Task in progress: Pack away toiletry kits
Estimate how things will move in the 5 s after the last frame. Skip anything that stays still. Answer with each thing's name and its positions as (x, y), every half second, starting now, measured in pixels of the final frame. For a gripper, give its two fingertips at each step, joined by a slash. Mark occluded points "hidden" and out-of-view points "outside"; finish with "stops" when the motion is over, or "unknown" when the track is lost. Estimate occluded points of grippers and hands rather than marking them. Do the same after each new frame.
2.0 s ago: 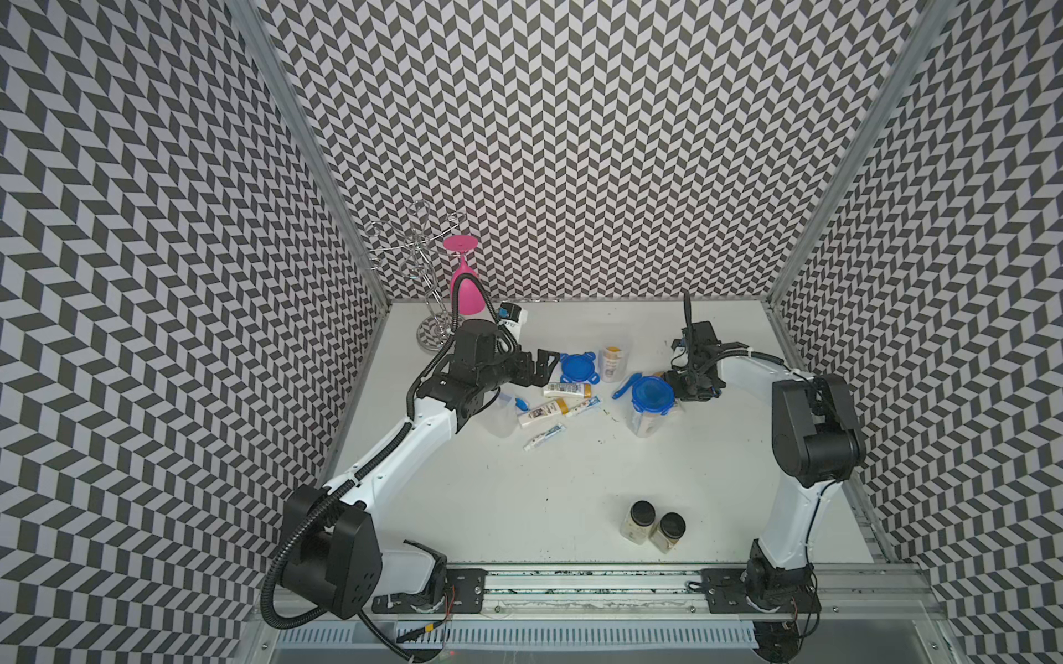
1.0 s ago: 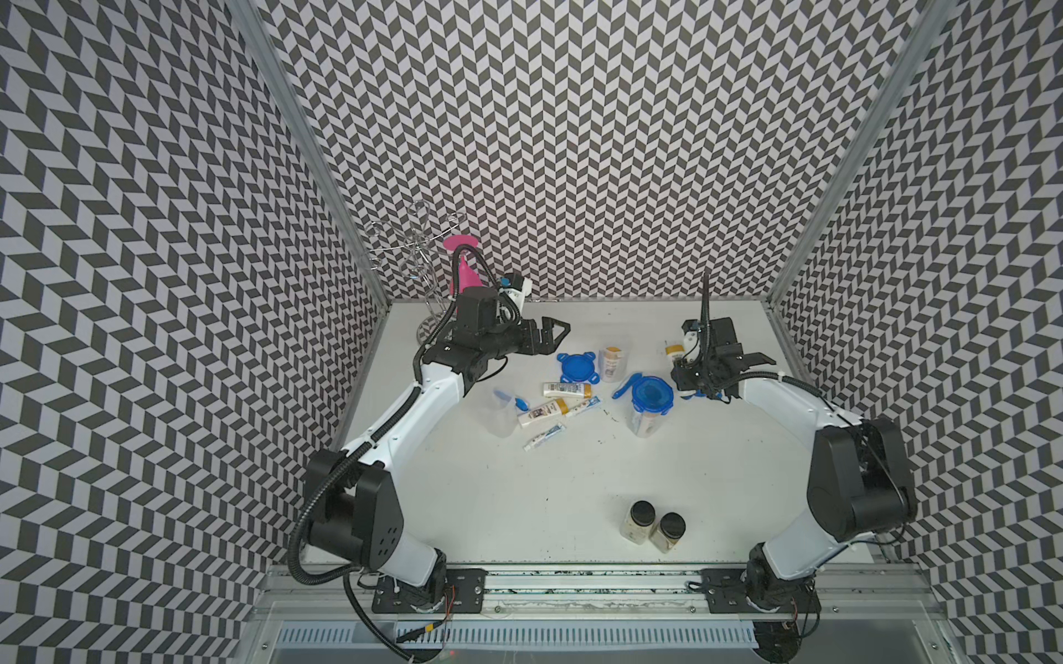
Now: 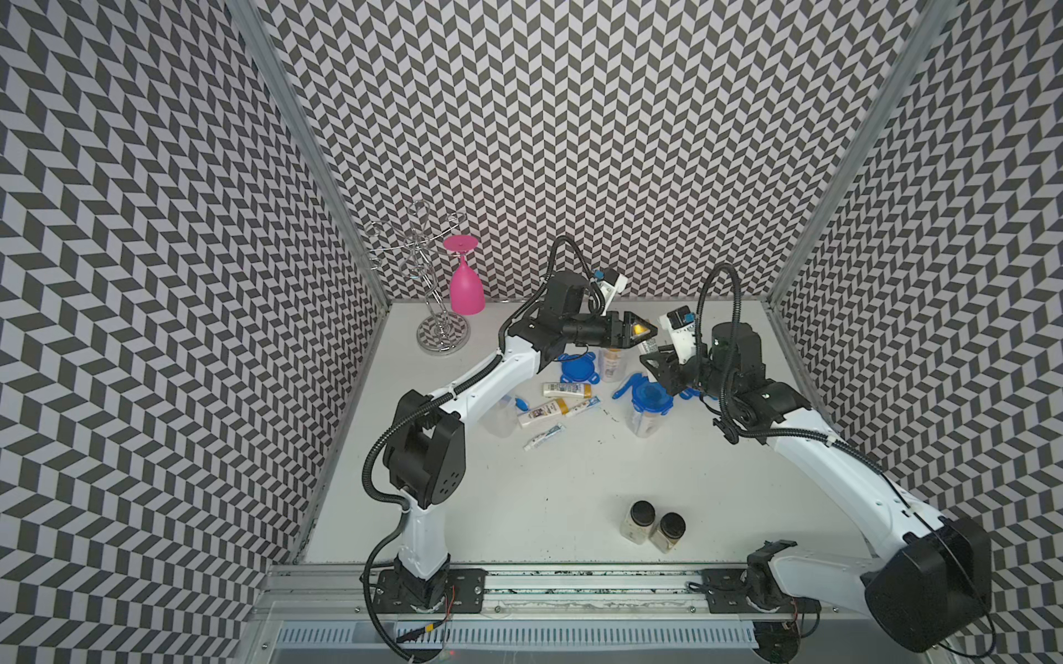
small white bottle with yellow cap: (649, 339) (635, 329) (610, 315) (617, 319) (619, 334) (618, 349) stops
small toothpaste tube: (581, 407) (581, 407) (581, 407) (581, 407) (581, 407) (581, 407) (581, 407) (581, 407) hidden hidden (605, 377)
robot's left gripper: (638, 331)/(657, 331) (641, 328)/(646, 328) (611, 301)/(619, 303) (622, 308)/(630, 311) (619, 316)/(627, 320) (617, 322)/(633, 331) (613, 287)/(636, 300) (587, 373)/(603, 381) (584, 400)/(601, 410) (580, 412)/(590, 419) (587, 415)/(588, 416)
robot's right gripper: (641, 358)/(652, 352) (631, 345)/(644, 337) (640, 340)/(675, 328) (649, 336)/(684, 329) (647, 338)/(682, 333) (651, 332)/(685, 329) (654, 332)/(688, 329) (654, 335)/(688, 333) (651, 340)/(685, 338) (652, 337)/(685, 336) (642, 340)/(670, 340)

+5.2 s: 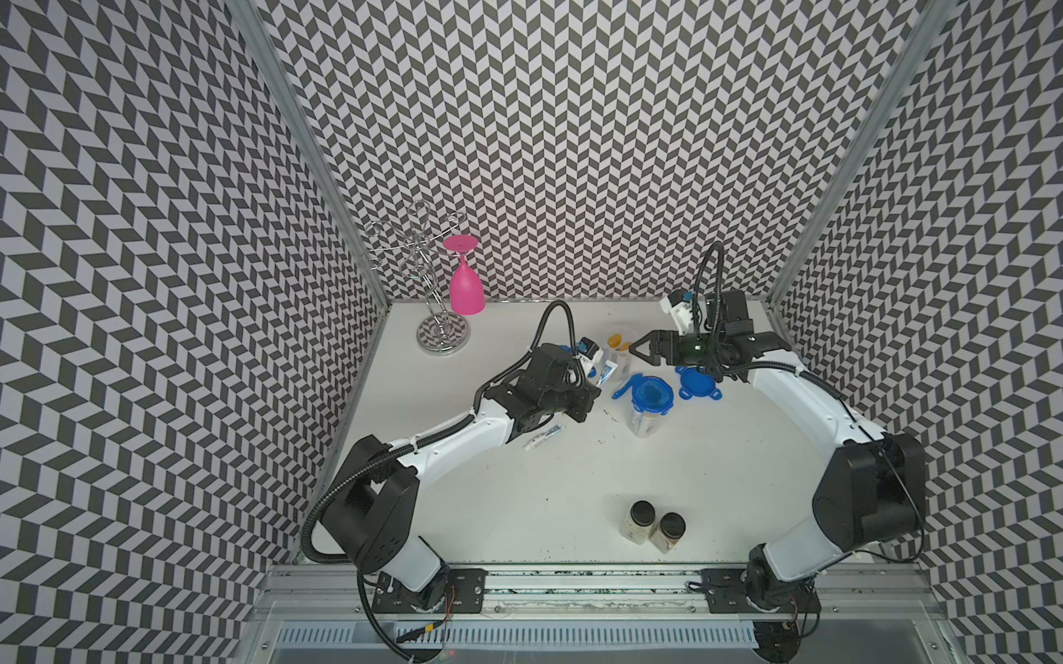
small toothpaste tube: (605, 377) (610, 369) (612, 363) (623, 346) (630, 334) (626, 342) (625, 353) stops
robot's left gripper: (598, 392)/(600, 393) (607, 381)/(609, 382) (609, 379)/(611, 380) (587, 354)/(608, 363) (591, 367)/(611, 376) (603, 384)/(623, 396) (602, 379)/(624, 393) (604, 390)/(625, 404) (605, 385)/(626, 400) (607, 387)/(625, 399) (613, 390)/(623, 396)
robot's right gripper: (630, 349)/(653, 350) (606, 365)/(624, 363) (606, 360)/(613, 360) (623, 327)/(624, 327) (632, 307)/(634, 307) (628, 313)/(630, 313) (623, 312)/(625, 312) (627, 313)/(629, 313) (630, 315)/(633, 315) (623, 316)/(640, 314) (642, 305)/(659, 304)

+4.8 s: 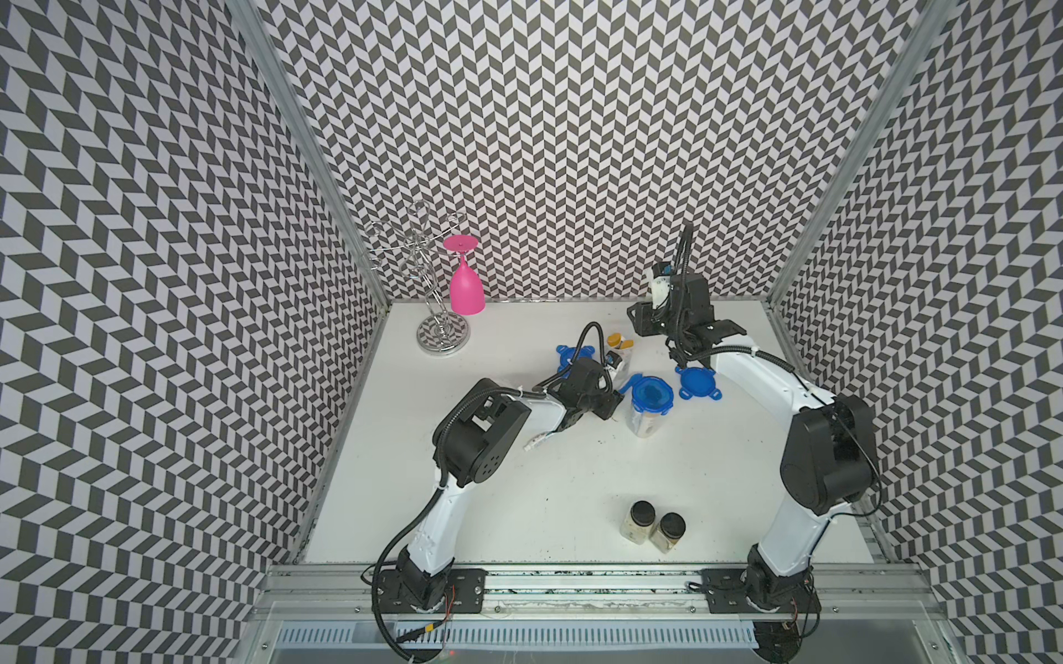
blue travel toothbrush: (626, 385) (626, 385) (620, 402) (611, 387) (609, 355) (613, 338) (618, 335) (618, 328) (627, 311) (621, 321) (619, 334)
robot's left gripper: (610, 388)/(625, 398) (615, 392)/(621, 396) (605, 410)/(610, 414) (597, 396)/(602, 400) (590, 364)/(596, 368) (597, 347)/(603, 351) (603, 349)/(608, 353) (601, 348)/(608, 353) (546, 346)/(581, 355) stops
robot's right gripper: (630, 310)/(647, 308) (655, 309)/(672, 310) (665, 309)/(682, 310) (665, 310)/(684, 312) (634, 320)/(652, 322) (613, 336)/(621, 339) (610, 333)/(613, 336) (610, 330)/(611, 331) (621, 307)/(625, 306) (613, 318)/(617, 316) (617, 332)/(622, 330)

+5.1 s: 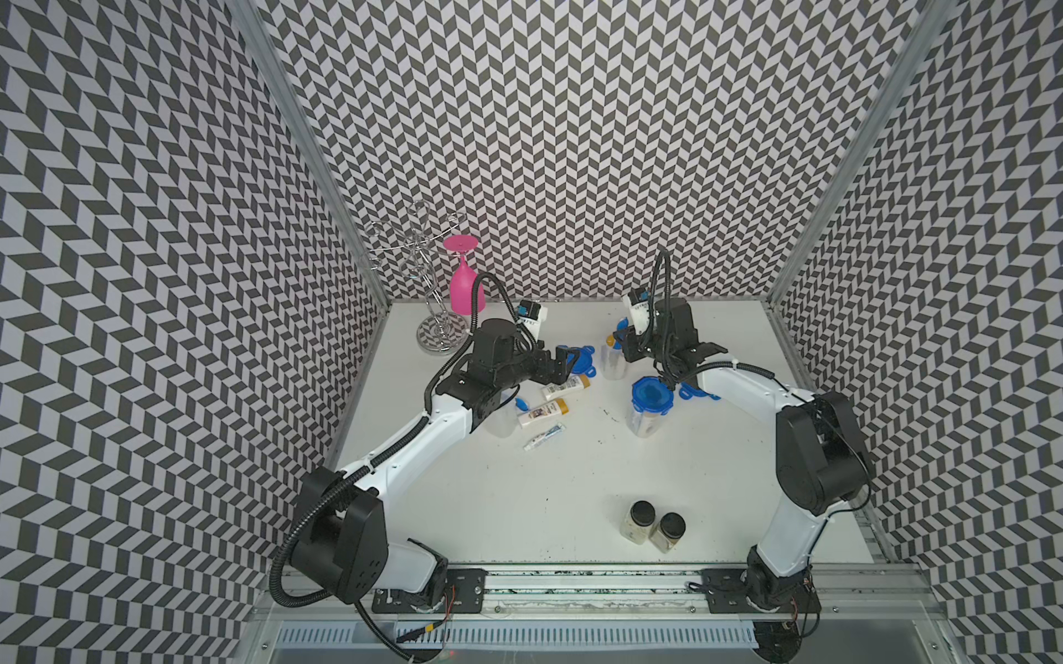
blue travel toothbrush: (618, 337) (607, 361) stops
blue clip-on lid: (699, 383) (699, 383) (699, 383) (701, 385) (700, 384) (691, 365) (648, 333) (626, 334) stops
robot's right gripper: (614, 334)/(620, 332) (617, 327)/(642, 320) (690, 337)/(728, 345) (682, 376)/(721, 380) (681, 379)/(712, 380) (678, 366)/(710, 367) (630, 318)/(663, 311) (612, 330)/(642, 319) stops

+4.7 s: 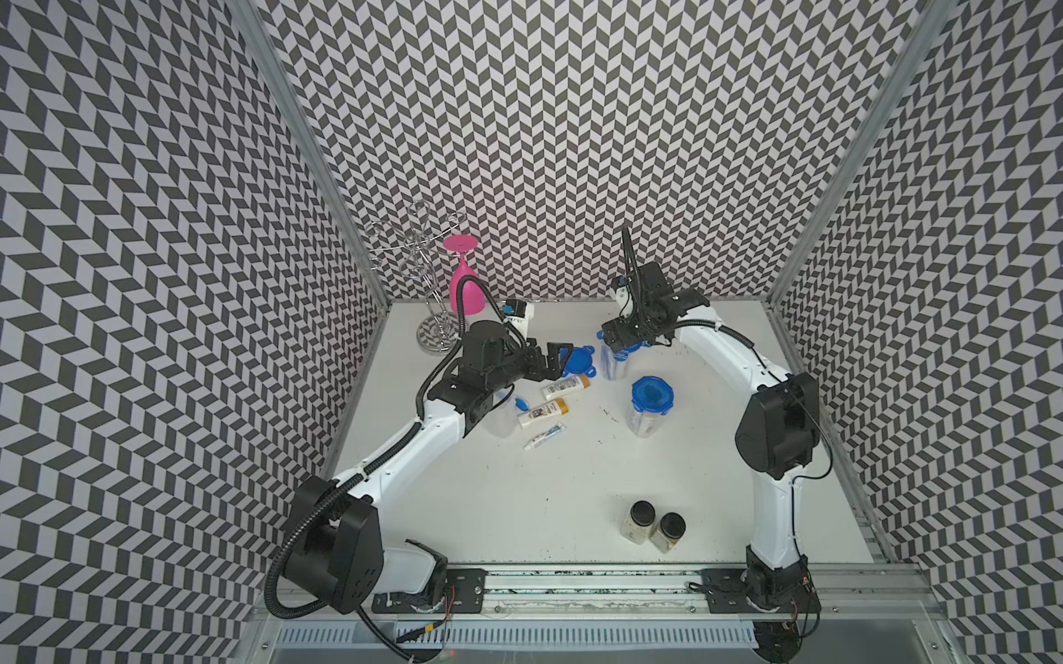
robot's left gripper: (537, 341)/(572, 347) (546, 322)/(579, 325) (561, 308)/(593, 305) (577, 305)/(609, 305) (577, 310)/(608, 313) (578, 316)/(609, 320) (576, 318)/(607, 323) (573, 318)/(604, 323) (570, 322)/(602, 327) (571, 325)/(602, 330) (557, 317)/(589, 320)
robot's right gripper: (606, 340)/(639, 326) (614, 328)/(648, 317) (666, 352)/(691, 352) (653, 356)/(675, 355) (648, 351)/(669, 351) (645, 345)/(666, 344) (644, 345)/(664, 345) (641, 344)/(661, 344) (637, 344)/(657, 344) (640, 343)/(660, 343) (651, 340)/(671, 341)

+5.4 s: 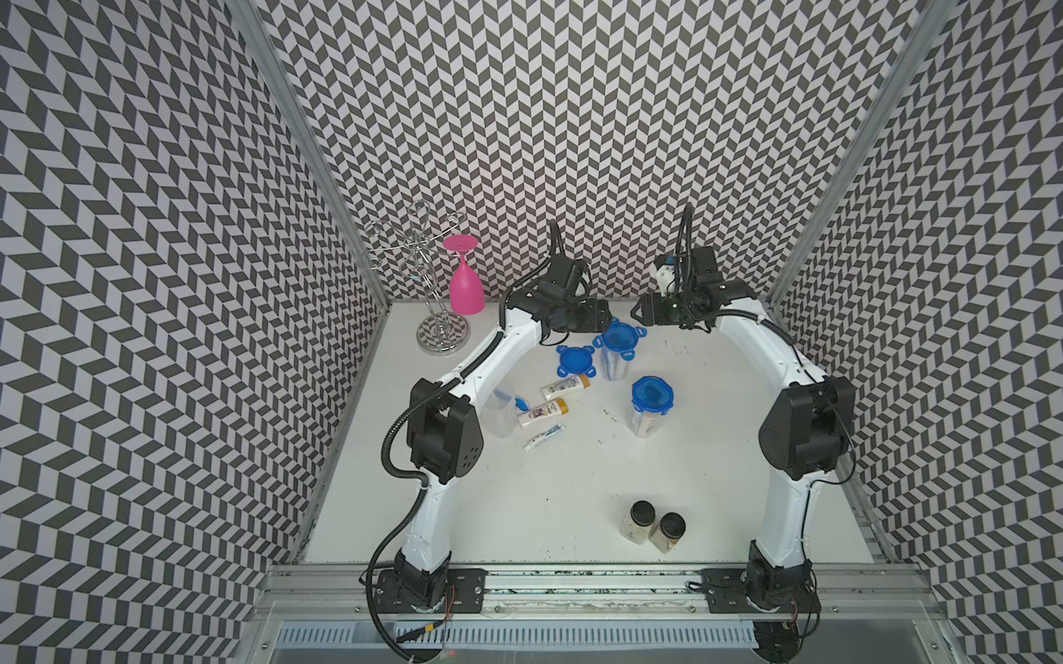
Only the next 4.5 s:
robot's left gripper: (582, 319)/(611, 318) (591, 338)/(615, 337) (596, 342)/(617, 340) (593, 336)/(619, 334) (594, 343)/(615, 341) (601, 341)/(619, 339) stops
robot's right gripper: (632, 314)/(651, 313) (627, 331)/(645, 330) (625, 333)/(643, 333) (625, 333)/(643, 332) (625, 332)/(643, 331) (625, 332)/(643, 330) (625, 333)/(643, 331) (625, 334)/(645, 331) stops

